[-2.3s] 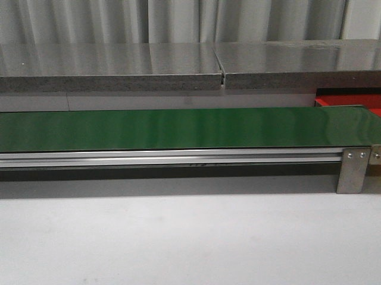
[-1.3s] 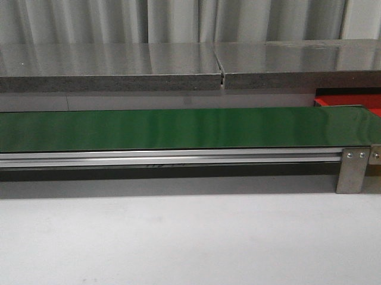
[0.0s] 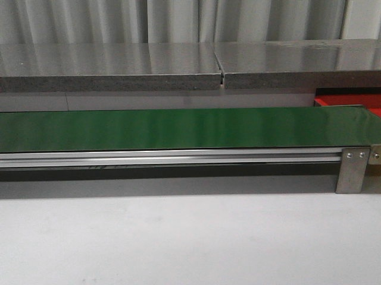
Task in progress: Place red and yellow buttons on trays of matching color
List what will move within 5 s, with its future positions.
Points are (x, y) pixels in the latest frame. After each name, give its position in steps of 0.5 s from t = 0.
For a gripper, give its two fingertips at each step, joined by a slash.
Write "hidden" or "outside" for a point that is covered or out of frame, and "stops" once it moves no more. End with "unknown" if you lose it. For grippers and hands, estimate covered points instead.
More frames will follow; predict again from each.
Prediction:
red mushroom push button: hidden hidden hidden (4, 116) (17, 113) (37, 112) (57, 112) (78, 111) (99, 111) (120, 111) (141, 111)

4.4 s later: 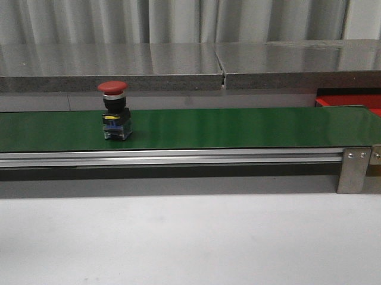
red mushroom push button: (115, 111) (137, 111) (157, 110) (177, 110) (197, 109) (218, 109) (241, 108) (259, 107) (292, 84) (325, 77) (356, 83)
yellow mushroom push button: hidden hidden (2, 114) (9, 109) (25, 109) (45, 108) (67, 108) (87, 107) (107, 107) (127, 107) (147, 106)
robot's right gripper: outside outside outside outside outside (282, 37)/(321, 30) (244, 82)/(274, 72) (260, 98)/(279, 93) (277, 81)/(296, 77) (361, 60)/outside outside

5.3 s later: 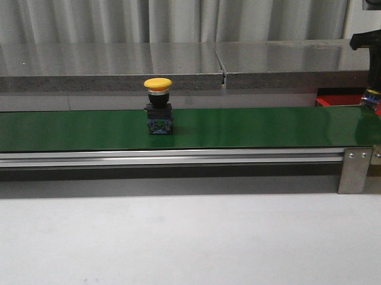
red mushroom push button: (375, 87) (372, 97) (370, 108) (367, 116) stops
yellow mushroom push button: (159, 106) (179, 106) (199, 105) (219, 105) (240, 105) (261, 104) (278, 104) (291, 95) (332, 61) hidden hidden
robot's right gripper: (378, 82)/outside (370, 104)/outside (366, 90)/outside (339, 41)/(371, 41) (301, 29)/(334, 28) (260, 49)/(291, 46) (259, 96)/(284, 92) (268, 91)/(286, 88) (336, 51)/(358, 51) outside outside

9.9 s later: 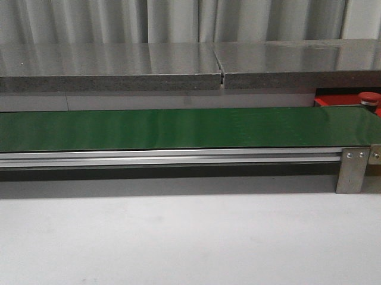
yellow mushroom push button: hidden hidden hidden hidden hidden hidden hidden hidden (1, 113) (15, 112) (33, 112)

